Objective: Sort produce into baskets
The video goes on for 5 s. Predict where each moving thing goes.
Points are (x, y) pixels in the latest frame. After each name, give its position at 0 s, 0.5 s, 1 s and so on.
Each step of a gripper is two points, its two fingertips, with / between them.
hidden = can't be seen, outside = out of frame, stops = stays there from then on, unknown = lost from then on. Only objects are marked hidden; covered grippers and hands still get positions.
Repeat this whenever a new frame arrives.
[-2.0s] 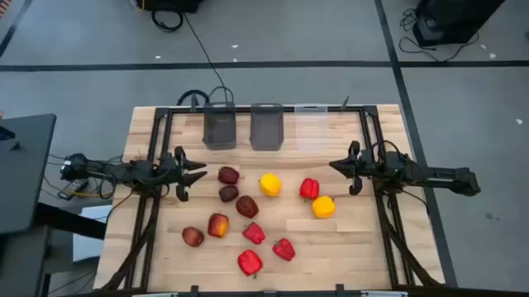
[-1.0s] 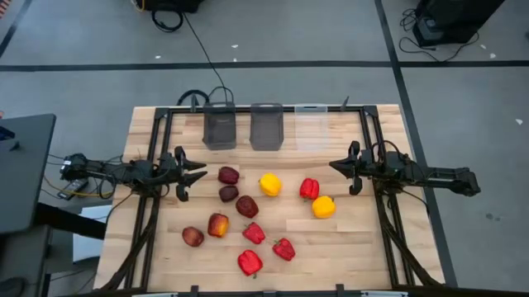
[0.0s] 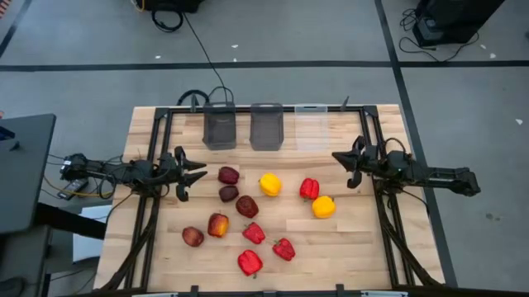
robot's left gripper: (206, 166)/(207, 172) (203, 159)/(203, 166) (200, 151)/(202, 157) (210, 156)/(213, 165) (222, 156)/(228, 174) (235, 156)/(237, 177) (242, 129)/(246, 151) (244, 115)/(252, 137) (239, 127)/(247, 146) stops
robot's right gripper: (332, 153)/(332, 152) (332, 151)/(332, 150) (318, 171)/(318, 169) (297, 149)/(300, 143) (295, 144)/(298, 138) (293, 142)/(297, 135) (300, 142)/(304, 133) (280, 166)/(286, 148) (271, 186)/(275, 167) (269, 192)/(273, 173) (271, 170)/(274, 158)

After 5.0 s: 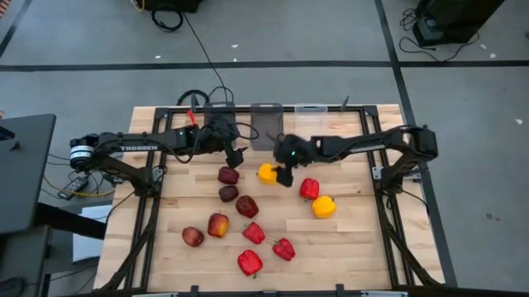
yellow bell pepper: (268, 174) (268, 174) (267, 175) (268, 175) (280, 156) (293, 138) (306, 119) stops
robot's left gripper: (237, 129)/(247, 147) (237, 129)/(247, 147) (236, 131)/(247, 148) (237, 129)/(248, 146) (240, 125)/(250, 144) (240, 129)/(249, 147) (241, 133)/(251, 151) (242, 132)/(252, 150) (245, 130)/(254, 148) (249, 137)/(256, 156) (250, 144)/(255, 164)
robot's right gripper: (271, 170)/(274, 158) (268, 181)/(269, 164) (266, 182)/(267, 166) (267, 185)/(268, 168) (268, 181)/(271, 168) (286, 142)/(293, 129) (301, 126)/(311, 116) (301, 121)/(313, 110) (308, 158)/(319, 143) (318, 207)/(324, 187) (324, 213)/(326, 191)

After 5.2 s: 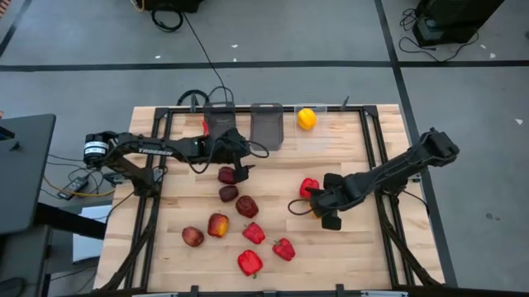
yellow bell pepper: (322, 207) (317, 179) (313, 152) (311, 132) (312, 132) stops
red bell pepper: (309, 189) (306, 184) (303, 179) (303, 178) (303, 178) (303, 178) (303, 178) hidden hidden hidden (278, 167)
robot's left gripper: (250, 145)/(255, 165) (249, 144)/(255, 163) (249, 143)/(255, 163) (249, 143)/(255, 163) (247, 143)/(253, 163) (264, 157)/(266, 177) (261, 163)/(263, 183) (255, 174)/(257, 194) (257, 181)/(260, 203) stops
robot's right gripper: (324, 217)/(325, 195) (318, 214)/(321, 197) (309, 166)/(319, 150) (304, 135)/(316, 124) (301, 137)/(315, 126) (301, 134)/(315, 122) (296, 170)/(306, 153) (291, 195)/(297, 175) (299, 187)/(310, 170) (296, 185)/(306, 170) (274, 169)/(282, 156)

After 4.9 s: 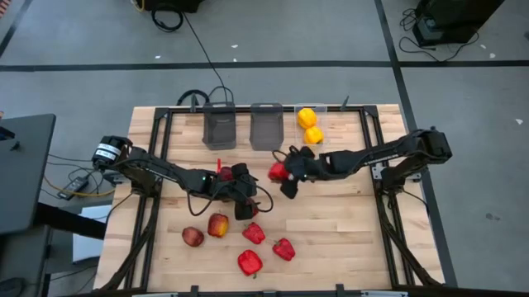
red bell pepper: (279, 172) (274, 145) (269, 118) stops
red bell pepper: (283, 249) (283, 249) (283, 249) (283, 249) (283, 249) (283, 249) (283, 249) (283, 249) (283, 250) (279, 213) (274, 168)
robot's left gripper: (258, 180)/(261, 201) (251, 181)/(255, 201) (251, 181)/(256, 202) (251, 178)/(256, 198) (255, 180)/(260, 201) (259, 203)/(261, 226) (260, 211)/(262, 236) (259, 206)/(264, 230) (259, 205)/(264, 229) (259, 204)/(264, 227) (248, 172)/(257, 193)
robot's right gripper: (278, 178)/(285, 165) (266, 126)/(276, 114) (265, 121)/(276, 107) (272, 124)/(283, 109) (286, 161)/(294, 141) (284, 212)/(290, 190) (293, 260)/(292, 235) (292, 257)/(292, 232) (282, 262)/(283, 239) (278, 252)/(280, 236) (267, 193)/(272, 178)

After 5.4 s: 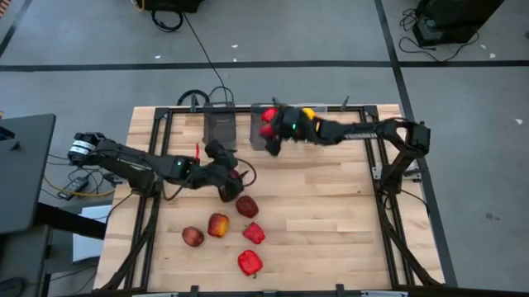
red bell pepper: (254, 233) (254, 233) (254, 233) (254, 233) (256, 233) (261, 233) (262, 232) (260, 224) (258, 184) (267, 137) (272, 135)
robot's left gripper: (237, 150)/(248, 169) (236, 143)/(247, 160) (236, 153)/(244, 172) (240, 185)/(241, 207) (244, 210)/(243, 232) (249, 213)/(249, 235) (253, 213)/(254, 236) (253, 207)/(256, 230) (243, 193)/(249, 216) (238, 189)/(245, 210) (236, 188)/(244, 208)
robot's right gripper: (260, 136)/(267, 124) (258, 132)/(266, 120) (257, 140)/(265, 124) (258, 200)/(262, 179) (256, 236)/(261, 213) (255, 244)/(260, 223) (261, 240)/(265, 222) (259, 235)/(262, 223) (255, 188)/(260, 176) (271, 133)/(279, 125) (269, 138)/(279, 125)

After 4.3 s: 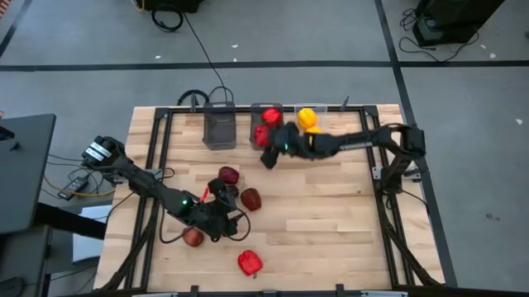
red bell pepper: (264, 139) (271, 134) (274, 136) stops
large red bell pepper: (250, 262) (250, 262) (250, 262) (250, 262) (250, 262) (259, 250) (271, 237) (278, 229) stops
robot's left gripper: (239, 190)/(246, 211) (237, 188)/(245, 209) (232, 187)/(241, 208) (230, 202)/(235, 224) (240, 242)/(236, 267) (251, 239)/(251, 263) (259, 216)/(266, 237) stops
robot's right gripper: (262, 146)/(269, 137) (271, 135)/(280, 125) (266, 141)/(278, 127) (260, 188)/(266, 171) (266, 250)/(264, 229) (265, 264)/(264, 243) (265, 247)/(269, 227) (277, 230)/(284, 213) (278, 237)/(280, 217) (274, 240)/(274, 219) (274, 240)/(274, 220)

